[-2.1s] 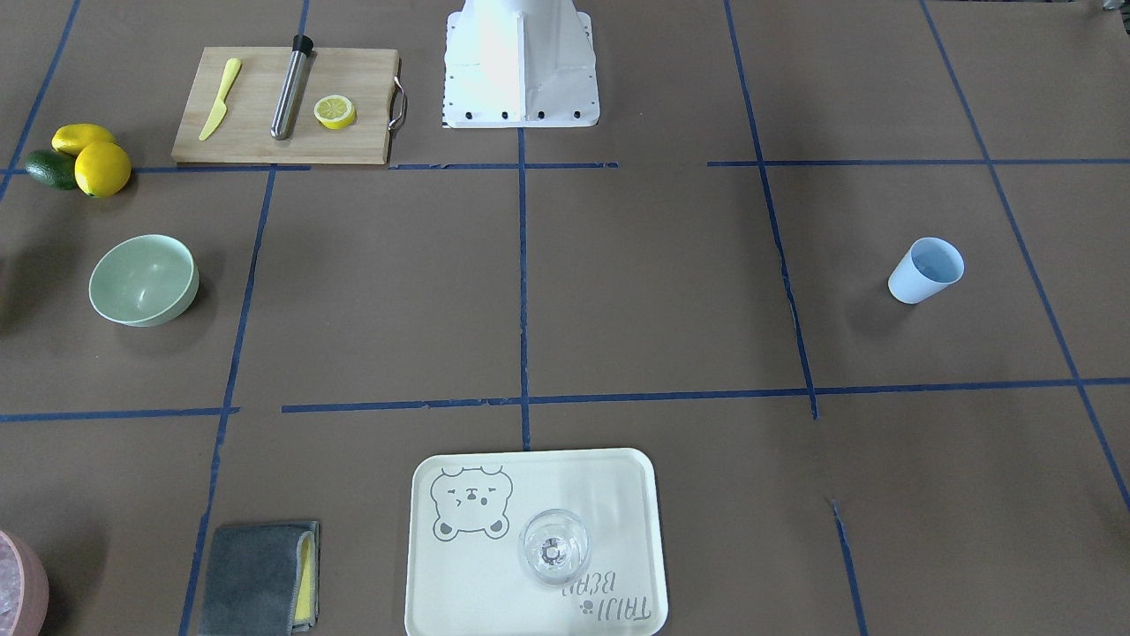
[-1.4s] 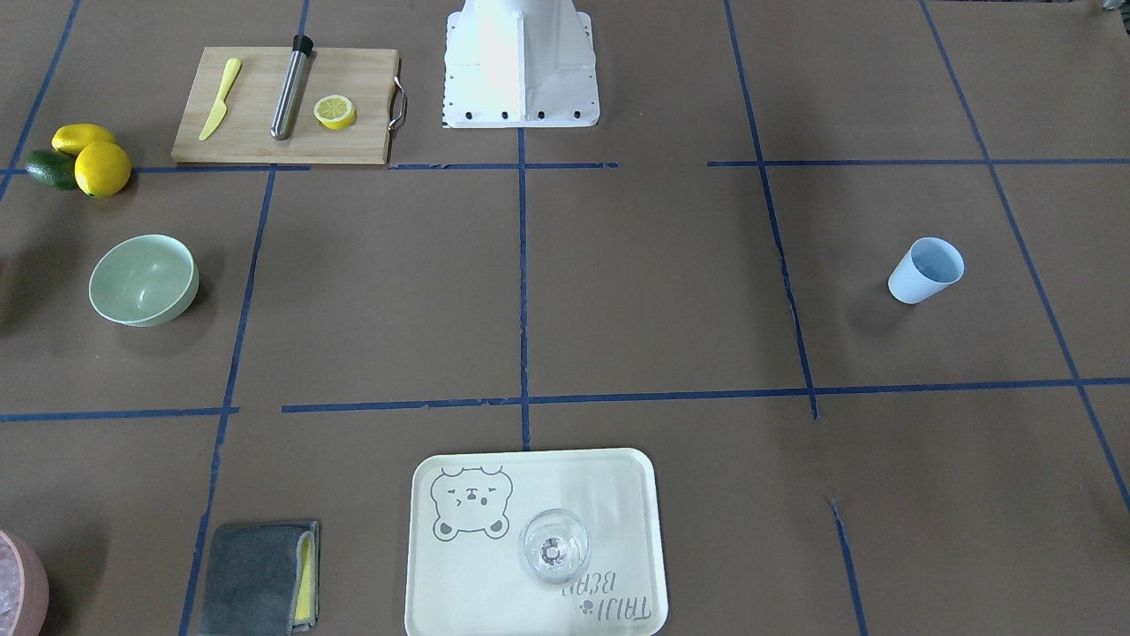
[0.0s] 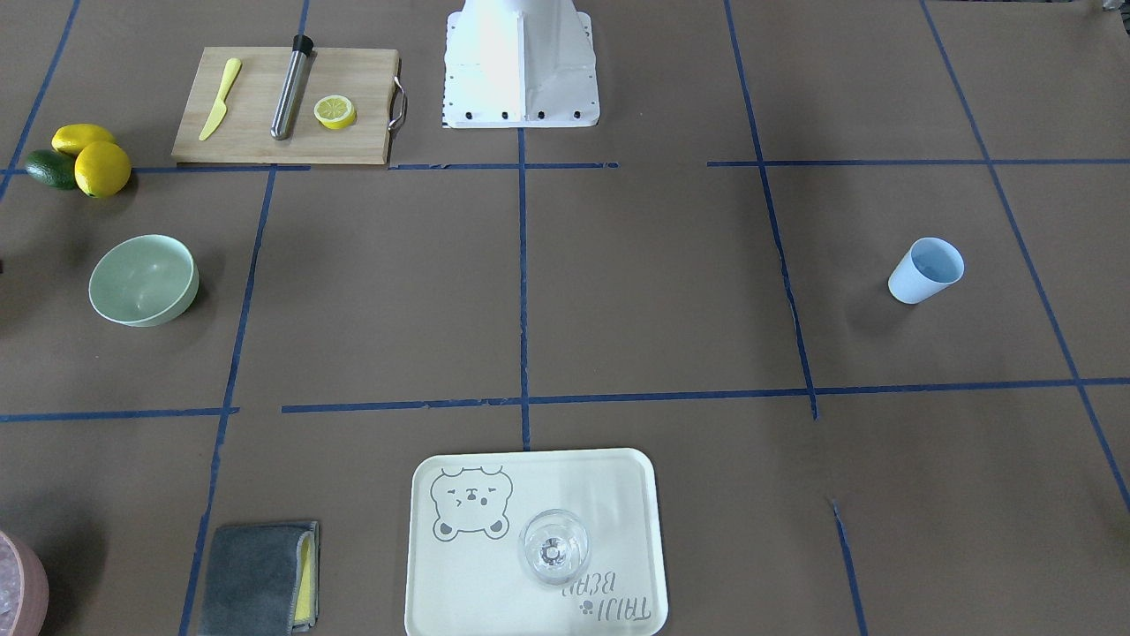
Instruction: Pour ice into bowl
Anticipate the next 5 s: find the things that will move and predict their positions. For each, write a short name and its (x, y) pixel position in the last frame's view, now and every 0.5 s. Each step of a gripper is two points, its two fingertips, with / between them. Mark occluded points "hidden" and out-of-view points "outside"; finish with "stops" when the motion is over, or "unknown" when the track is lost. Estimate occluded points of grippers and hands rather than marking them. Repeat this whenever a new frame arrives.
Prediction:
green bowl: (143, 281) (148, 279) (152, 277) (157, 276) (184, 274) (310, 274) (442, 276) (570, 278) (660, 279) stops
robot's right gripper: (6, 273)/outside (104, 300)/(35, 329) (115, 297)/(67, 318) (120, 301)/(114, 303) (156, 301)/(153, 303) (296, 300)/(293, 301) (465, 280)/(461, 281) (596, 287)/(593, 288) (619, 289)/(616, 289) (640, 287)/(606, 290) (613, 319)/(542, 329)

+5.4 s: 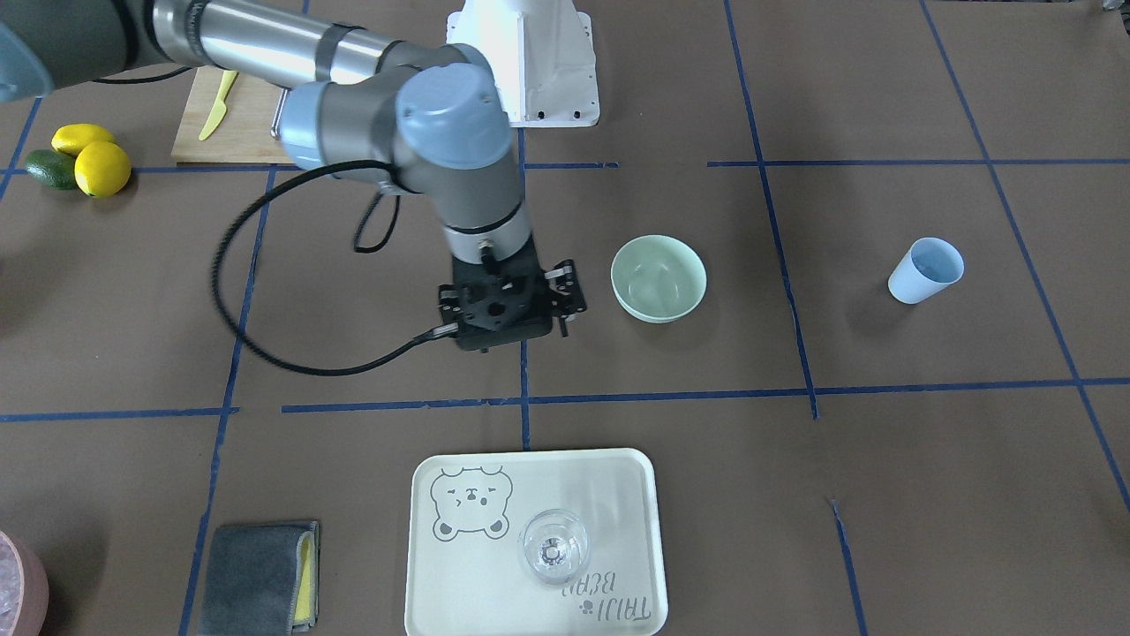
robot's left gripper: outside outside outside outside (1111, 263)/(1030, 237) (1035, 232)/(965, 217) (996, 225)/(933, 219) (978, 230)/(918, 228) (959, 249)/(900, 248) (946, 263)/(888, 263) (954, 279)/(897, 281)
robot's right gripper: (473, 353)/(395, 373) (161, 373)/(72, 413) outside outside outside outside stops

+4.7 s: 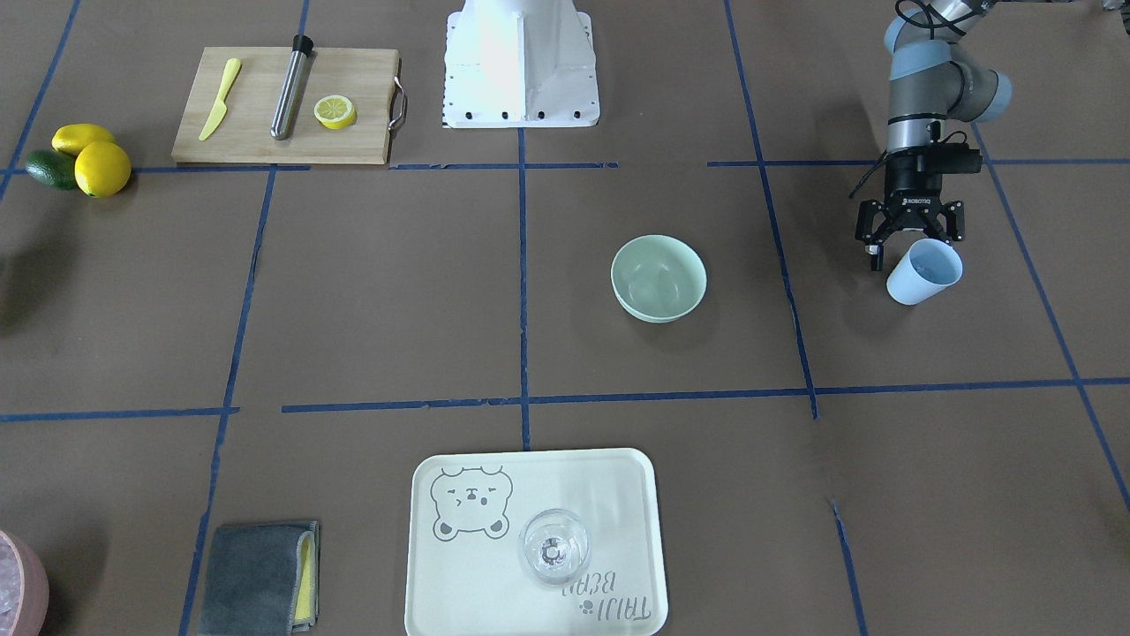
light blue cup: (925, 270) (927, 275) (927, 277) (922, 277) (917, 277) (884, 264) (846, 248) (843, 249) (843, 250) (814, 254) (754, 260)
robot's left gripper: (938, 271)/(881, 271) (965, 282)/(908, 285) (955, 295)/(899, 299) (949, 300)/(897, 303) (925, 299)/(885, 297) (900, 289)/(854, 281) (858, 282)/(811, 269) (852, 283)/(803, 272) (868, 282)/(818, 280) (835, 296)/(791, 298) (770, 289)/(736, 292)

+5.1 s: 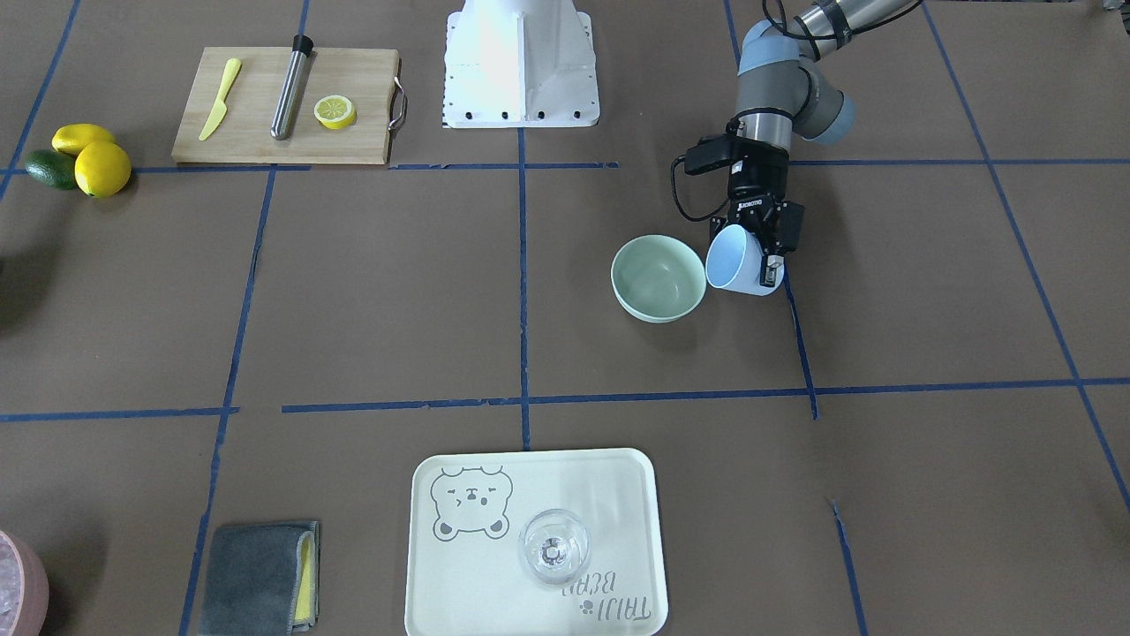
light blue cup: (743, 261) (729, 256) (723, 254) (721, 253) (719, 253) (721, 252) (722, 246) (722, 236) (716, 215) (709, 192) (727, 182)
robot's left gripper: (762, 286)/(730, 290) (742, 277)/(723, 285) (727, 275)/(721, 285) (719, 275)/(722, 285) (719, 274)/(722, 284) (721, 269)/(732, 281) (721, 267)/(733, 280) (727, 244)/(726, 263) (741, 223)/(708, 239) (723, 213)/(674, 207) (724, 216)/(676, 202)

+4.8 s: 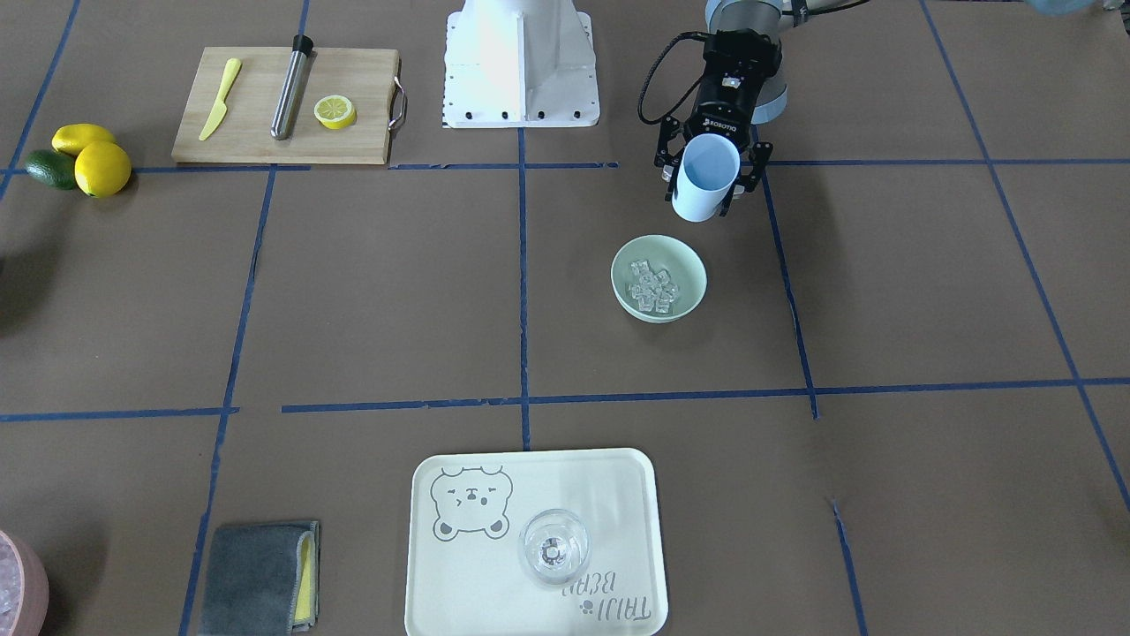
light blue cup: (704, 177) (765, 191) (825, 206) (915, 239) (948, 259) (954, 270) (944, 281) (939, 284) (939, 283) stops
robot's left gripper: (719, 213)/(670, 201) (753, 225)/(707, 211) (848, 243)/(800, 234) (935, 271)/(890, 264) (979, 288)/(933, 288) (977, 296)/(931, 297) (959, 308)/(914, 309) (960, 309)/(915, 310) (959, 307)/(914, 308) (965, 303)/(907, 304) (981, 293)/(919, 293)

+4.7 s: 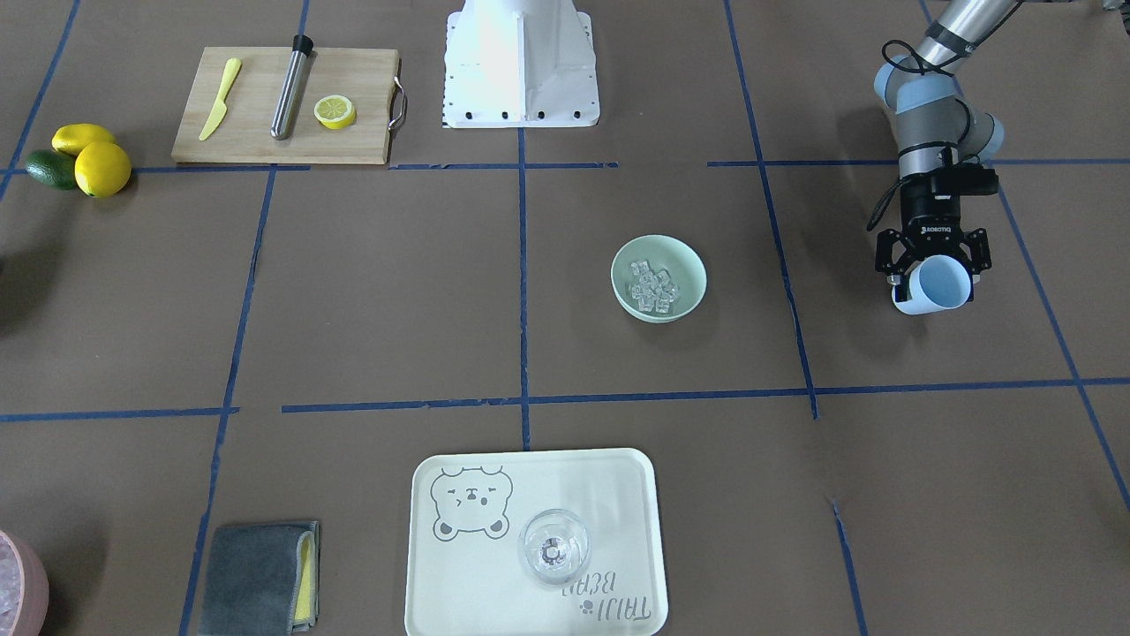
robot's left gripper: (967, 301)/(906, 302) (990, 285)/(929, 283) (981, 275)/(920, 269) (963, 268)/(899, 255) (1044, 275)/(966, 262) outside/(1117, 256) outside outside outside outside outside
robot's right gripper: outside outside outside outside outside outside outside outside outside (280, 201)/(202, 244) (489, 228)/(415, 255)

